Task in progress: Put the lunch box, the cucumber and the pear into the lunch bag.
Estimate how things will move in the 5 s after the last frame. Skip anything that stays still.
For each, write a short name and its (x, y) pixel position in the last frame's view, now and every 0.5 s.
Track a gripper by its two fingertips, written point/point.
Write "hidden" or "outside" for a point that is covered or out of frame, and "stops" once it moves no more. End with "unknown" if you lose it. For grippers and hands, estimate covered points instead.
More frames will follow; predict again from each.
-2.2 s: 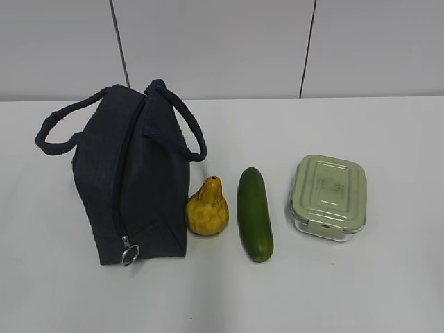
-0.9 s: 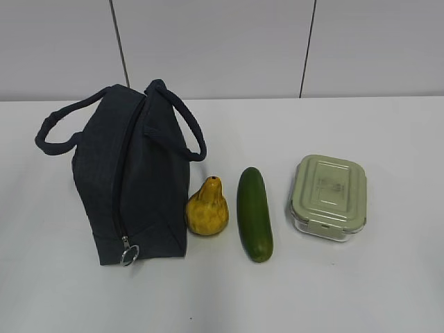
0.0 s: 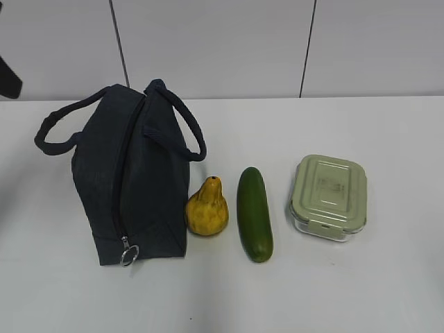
robot's left gripper: outside/(14, 90) (69, 98)/(93, 86) (104, 118)/(124, 105) (114, 110)/(115, 109) stops
robot's right gripper: outside outside outside outside outside outside/(349, 116) outside (382, 208)/(405, 213) (372, 202)/(390, 213) (367, 195)/(385, 206) (345, 187)/(369, 208)

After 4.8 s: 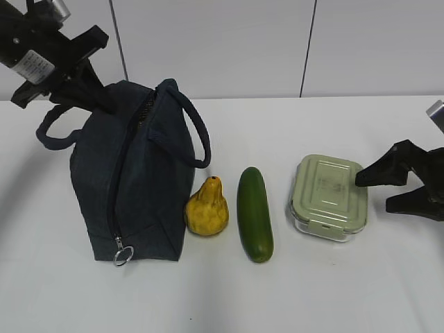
dark blue lunch bag: (132, 172) (132, 172) (132, 172) (132, 172) (141, 160) (146, 146) (144, 135) (144, 125) (183, 118) (183, 117) (177, 117)
green-lidded lunch box: (328, 198) (328, 198) (327, 198) (321, 193) (321, 153) (299, 118) (259, 102) (220, 87) (223, 73) (212, 89) (198, 110)
robot's left gripper: (114, 109)/(115, 109) (114, 109)/(115, 109) (114, 110)/(114, 110) (113, 110)/(113, 109) (129, 94)/(130, 94) (142, 79)/(142, 78) (142, 78)/(143, 78) (161, 35)/(161, 35) (195, 26)/(196, 25) (212, 29)/(212, 28) (215, 18)/(215, 17)
robot's right gripper: (356, 190)/(383, 209) (343, 190)/(366, 210) (333, 198)/(351, 218) (332, 199)/(343, 214) (330, 172)/(338, 187) (316, 56)/(322, 79) (233, 52)/(245, 73) (233, 92)/(246, 110) (231, 71)/(244, 91) (205, 99)/(222, 117) (190, 121)/(207, 137)

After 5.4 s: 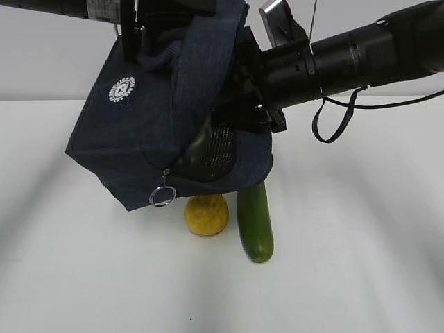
dark blue lunch bag: (173, 117) (196, 141) (161, 154) (149, 157) stops
yellow pear: (207, 209) (236, 214) (242, 210) (240, 208) (239, 209) (238, 209) (239, 210) (240, 210) stops
green cucumber: (255, 214) (285, 213) (307, 209) (310, 208) (310, 209) (310, 209) (262, 181) (213, 151) (173, 136) (155, 147) (152, 152)
green-lidded lunch box: (189, 125) (195, 169) (164, 175) (154, 175) stops
robot's left gripper: (216, 11)/(216, 10) (190, 31)/(190, 31) (157, 78)/(157, 77) (139, 93)/(140, 93) (127, 101)/(127, 101) (127, 101)/(127, 101) (127, 101)/(127, 101) (130, 97)/(130, 97) (133, 93)/(134, 92) stops
robot's right gripper: (179, 105)/(198, 128) (180, 113)/(206, 137) (257, 149)/(287, 147) (292, 193)/(323, 184) (290, 207)/(319, 197) (294, 217)/(315, 209) (283, 177)/(303, 171) (192, 108)/(214, 118) (154, 137)/(177, 152) (142, 121)/(174, 147) (172, 127)/(199, 146)

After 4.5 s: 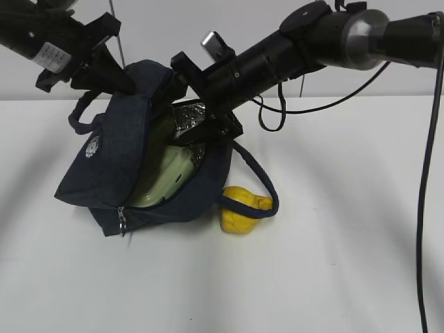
dark blue lunch bag: (147, 157) (147, 157) (147, 157) (143, 156) (116, 149) (111, 148) stops
green cucumber: (154, 147) (152, 152) (151, 153) (140, 154) (113, 154) (108, 154) stops
green-lidded lunch box: (155, 176) (154, 176) (154, 176) (151, 174) (127, 165) (122, 164) stops
robot's left gripper: (134, 91)/(134, 90) (133, 91)/(133, 91) (131, 93)/(132, 93) (129, 93)/(129, 92) (73, 90)/(74, 89) (68, 93)/(69, 93) (68, 93)/(69, 93) stops
robot's right gripper: (142, 121)/(174, 147) (175, 128)/(202, 145) (243, 119)/(273, 119) (275, 231)/(307, 229) (264, 227)/(296, 228) (235, 198)/(263, 187) (272, 220)/(282, 189) (259, 235)/(262, 199) (252, 236)/(256, 200) (241, 231)/(246, 199) (238, 222)/(244, 193)

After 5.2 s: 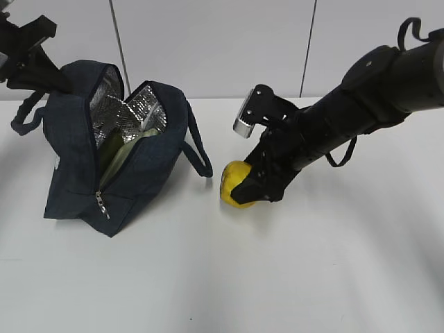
dark blue lunch bag: (111, 148) (111, 148) (111, 148) (111, 148) (112, 148) (113, 147) (113, 147) (169, 154) (231, 153) (232, 159) (237, 158)
yellow pear: (244, 184) (220, 98) (136, 80) (99, 133) (100, 138) (100, 138) (101, 139) hidden (221, 147) (221, 144) hidden
green-lidded lunch box: (122, 164) (122, 164) (122, 164) (122, 164) (122, 164) (122, 164) (122, 164) hidden (237, 163) (237, 168) (242, 167)
robot's left gripper: (70, 90)/(70, 90) (70, 90)/(70, 90) (71, 89)/(71, 89) (71, 89)/(71, 89) (72, 88)/(72, 88) (72, 87)/(73, 87) (74, 87)/(74, 86) (148, 93)/(148, 93) (195, 90)/(195, 90) (197, 112)/(198, 111) (180, 109)/(209, 97)
robot's right gripper: (238, 207)/(243, 177) (212, 118)/(225, 87) (125, 101)/(145, 76) (110, 110)/(136, 88) (158, 73)/(192, 78) (163, 123)/(191, 134) (172, 133)/(173, 133) (200, 108)/(201, 108) (255, 99)/(255, 98) (250, 114)/(253, 114) (232, 89)/(266, 87)

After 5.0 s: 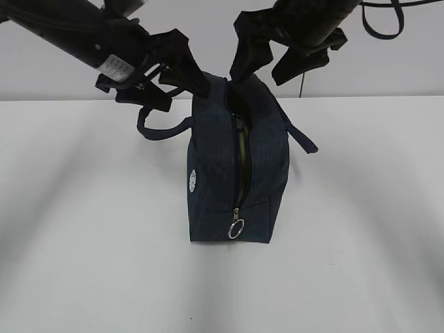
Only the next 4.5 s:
robot's left gripper: (179, 105)/(207, 93) (153, 99)/(181, 93) (132, 98)/(157, 98) (129, 99)/(153, 100) (128, 101)/(152, 102) (127, 103)/(151, 105) (126, 105)/(150, 107) (125, 106)/(149, 109) (125, 106)/(149, 109) (125, 109)/(149, 112)
robot's right gripper: (233, 86)/(268, 83) (258, 135)/(290, 123) (268, 271)/(277, 227) (253, 298)/(262, 257) (243, 292)/(251, 251) (232, 281)/(244, 244) (220, 273)/(232, 239) (222, 265)/(231, 240) (225, 257)/(228, 247) (227, 251)/(227, 250)

